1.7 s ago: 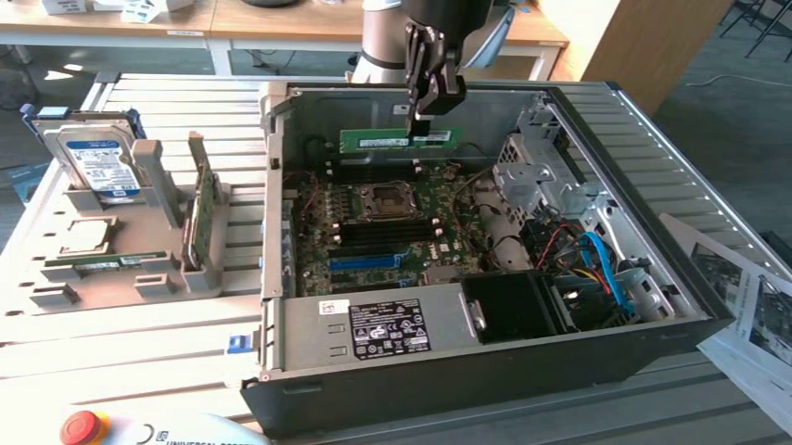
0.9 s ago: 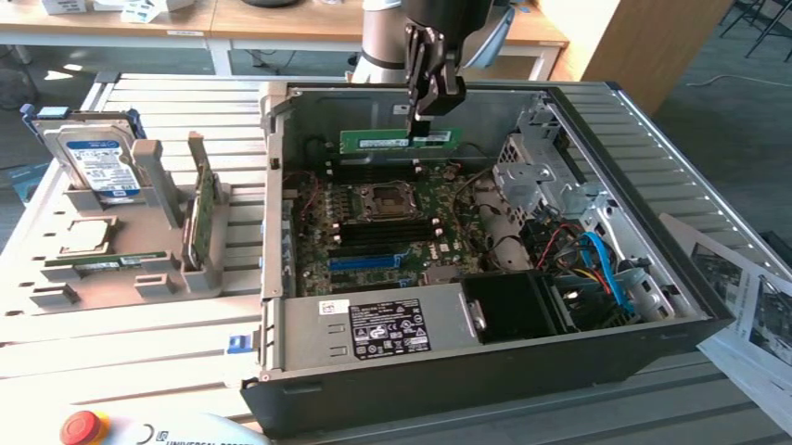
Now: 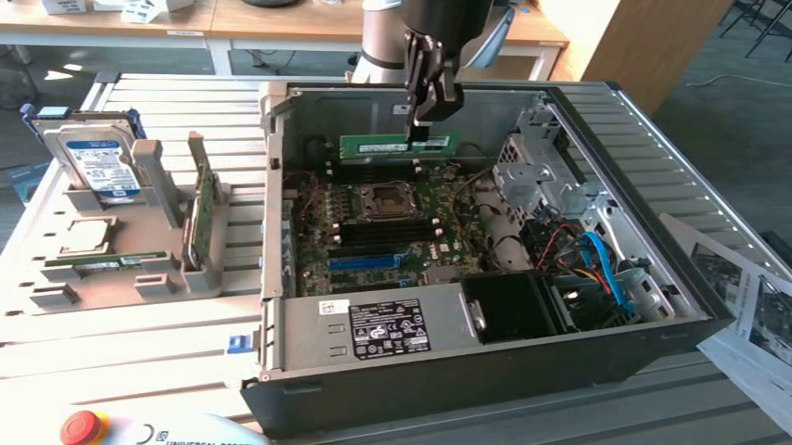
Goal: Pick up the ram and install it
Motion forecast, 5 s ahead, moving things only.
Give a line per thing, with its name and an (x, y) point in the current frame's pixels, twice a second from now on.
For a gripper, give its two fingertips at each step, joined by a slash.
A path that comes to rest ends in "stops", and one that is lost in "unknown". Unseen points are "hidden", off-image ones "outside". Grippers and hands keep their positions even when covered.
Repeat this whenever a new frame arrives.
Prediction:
green RAM stick: (400, 146) (399, 149) (398, 153) (397, 157) (397, 162) (396, 167) (395, 172) (394, 177) (394, 182) (393, 187) (392, 193)
gripper: (414, 137)/(414, 138) (413, 141)/(414, 142) (413, 145)/(413, 146) (412, 149)/(412, 150) (411, 154)/(411, 155) (410, 160)/(410, 161) (409, 166)/(409, 167) (408, 171)/(408, 172) (407, 176)/(407, 177) (406, 182)/(406, 183) (405, 186)/(405, 187)

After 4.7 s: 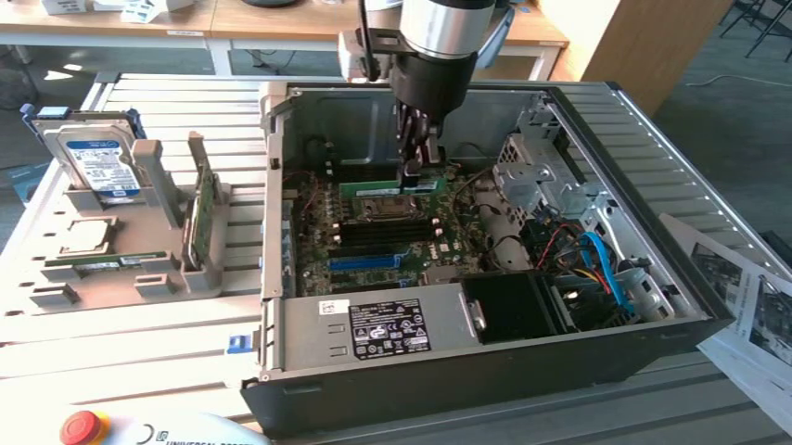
green RAM stick: (392, 189) (392, 195) (391, 199) (391, 203) (390, 205) (390, 207) stops
gripper: (406, 184)/(406, 185) (405, 188)/(405, 189) (404, 192)/(404, 193) (403, 198)/(403, 199) (402, 200)/(403, 201) stops

